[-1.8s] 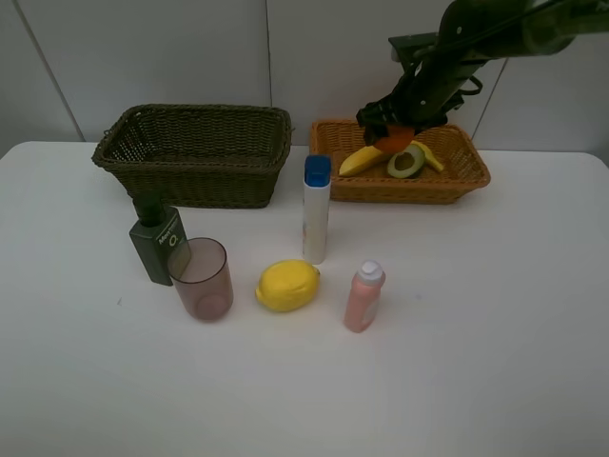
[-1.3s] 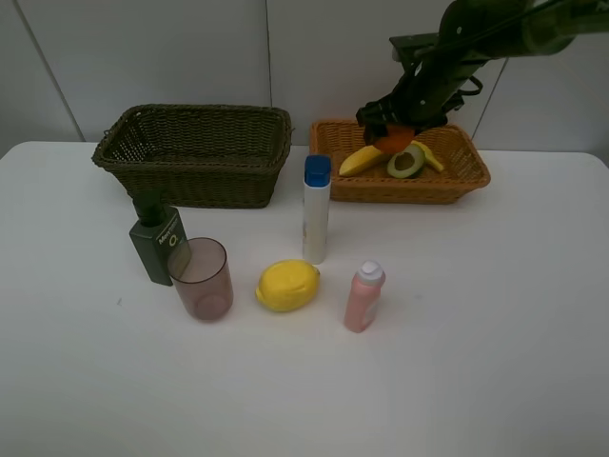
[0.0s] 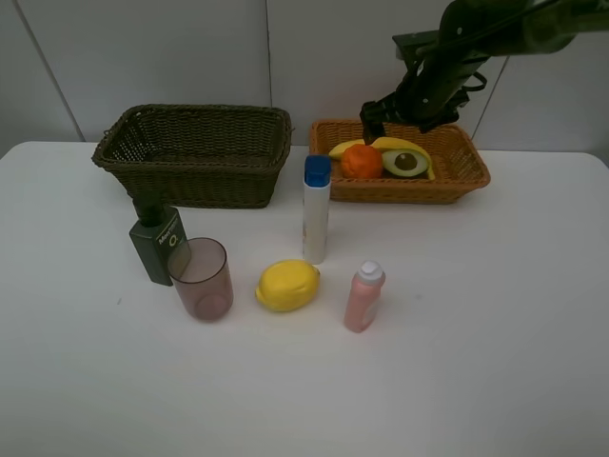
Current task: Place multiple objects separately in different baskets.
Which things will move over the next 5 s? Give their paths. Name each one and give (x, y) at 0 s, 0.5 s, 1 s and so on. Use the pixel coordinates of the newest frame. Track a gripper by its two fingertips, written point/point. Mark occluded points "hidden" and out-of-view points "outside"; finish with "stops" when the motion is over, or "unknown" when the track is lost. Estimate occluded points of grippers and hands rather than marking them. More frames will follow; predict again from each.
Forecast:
right gripper: (368, 144)/(424, 132) (371, 134)/(427, 120) (385, 116)/(443, 96) (417, 150)/(426, 152) (452, 154)/(453, 219) (405, 160)/(431, 237) (384, 198)/(415, 268) (374, 222)/(404, 290) (365, 239)/(395, 306) (357, 255)/(384, 319) (354, 260)/(378, 324)

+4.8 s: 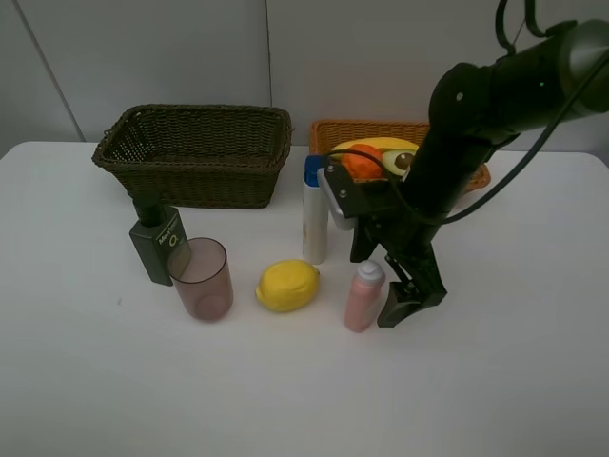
pink bottle with white cap: (364, 297) (364, 297) (364, 297) (364, 297) (354, 289) (345, 283) (340, 283) stops
right gripper: (354, 262)/(380, 326) (353, 258)/(376, 322) (353, 258)/(376, 322) (354, 259)/(375, 321) (359, 260)/(368, 303) (361, 261)/(362, 290) (359, 263)/(361, 290) (359, 263)/(361, 289) (357, 261)/(362, 296) (346, 259)/(350, 302) (333, 257)/(334, 301)

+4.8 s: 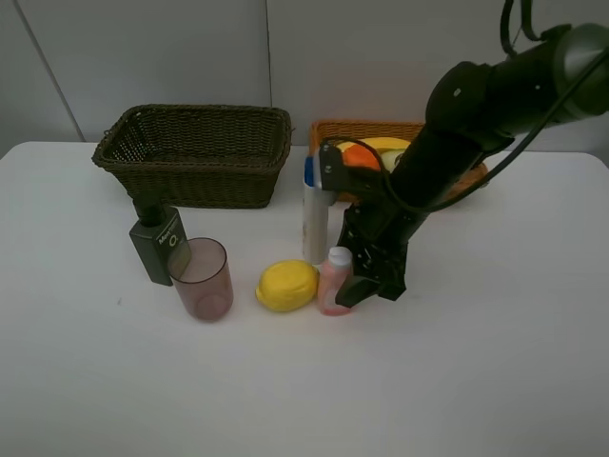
pink bottle with white cap: (338, 283) (338, 283) (339, 284) (343, 287) (345, 273) (326, 196) (279, 105) (250, 80) (246, 106) (247, 131) (245, 133)
right gripper: (337, 258)/(338, 305) (329, 256)/(329, 297) (337, 265)/(335, 291) (342, 266)/(339, 294) (343, 249)/(341, 278) (323, 172)/(320, 197) (276, 82)/(271, 100) (246, 62)/(239, 74) (241, 93)/(233, 102) (243, 116)/(237, 127) (239, 120)/(233, 131)

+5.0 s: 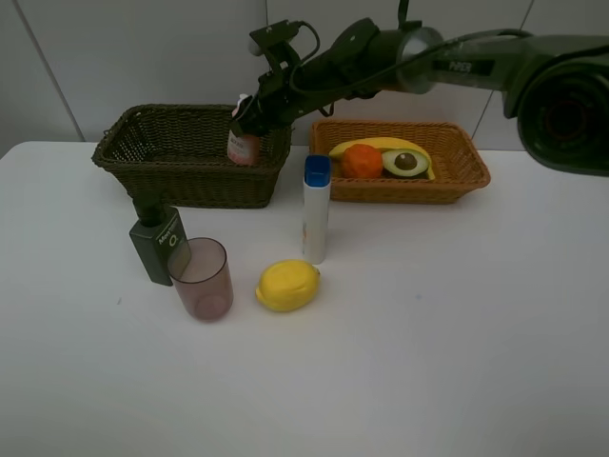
pink bottle with white cap: (245, 133) (215, 152) stops
right gripper: (239, 120)/(233, 131) (219, 106)/(214, 130) (217, 85)/(207, 107) (221, 47)/(214, 76) (270, 58)/(295, 64) (320, 69)/(376, 53) (404, 137)/(459, 111) (519, 255)/(544, 234) (606, 345)/(607, 328) outside outside

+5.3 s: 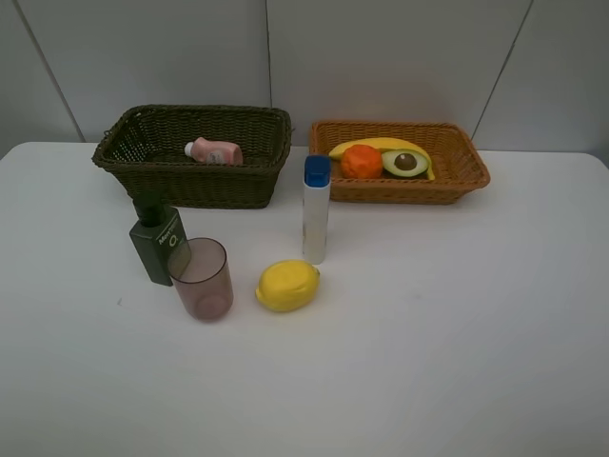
left gripper: outside outside outside outside outside outside outside (37, 189)/(45, 171) (71, 206)/(80, 190) (119, 213)/(127, 196) (154, 219)/(161, 199)

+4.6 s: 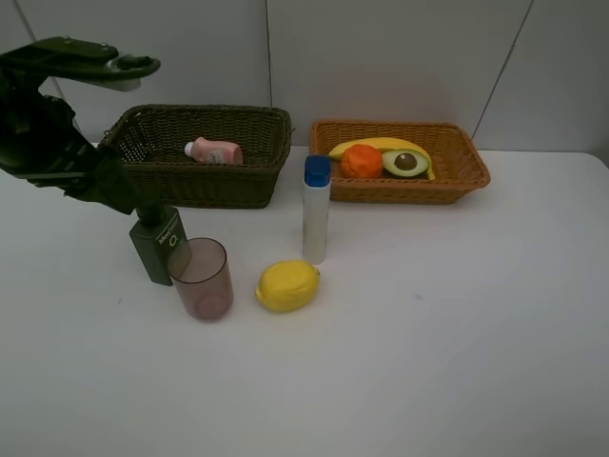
left gripper: (128, 213)/(136, 197) (159, 220)/(166, 200) (162, 232)/(170, 209) (166, 244)/(174, 218) (169, 255)/(178, 227) (168, 254)/(177, 229) (167, 254)/(177, 231) stops

